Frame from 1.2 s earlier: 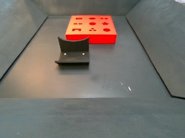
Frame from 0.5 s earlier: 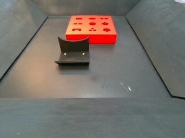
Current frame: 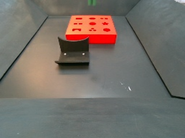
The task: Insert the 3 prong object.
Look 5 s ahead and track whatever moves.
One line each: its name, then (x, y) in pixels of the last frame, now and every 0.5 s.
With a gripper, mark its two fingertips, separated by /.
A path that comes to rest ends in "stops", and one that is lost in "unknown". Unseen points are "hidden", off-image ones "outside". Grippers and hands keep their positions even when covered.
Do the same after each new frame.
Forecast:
green three-prong peg: (92, 1) (91, 3) (90, 5) (89, 7) (90, 9) (91, 10) (92, 11) (94, 12) (92, 13) (93, 15) (92, 19)
robot gripper: outside outside outside outside outside outside (86, 3)/(96, 2) (88, 5)/(98, 3) (86, 6)/(97, 5) (87, 9)/(97, 8) (87, 14)/(97, 12)

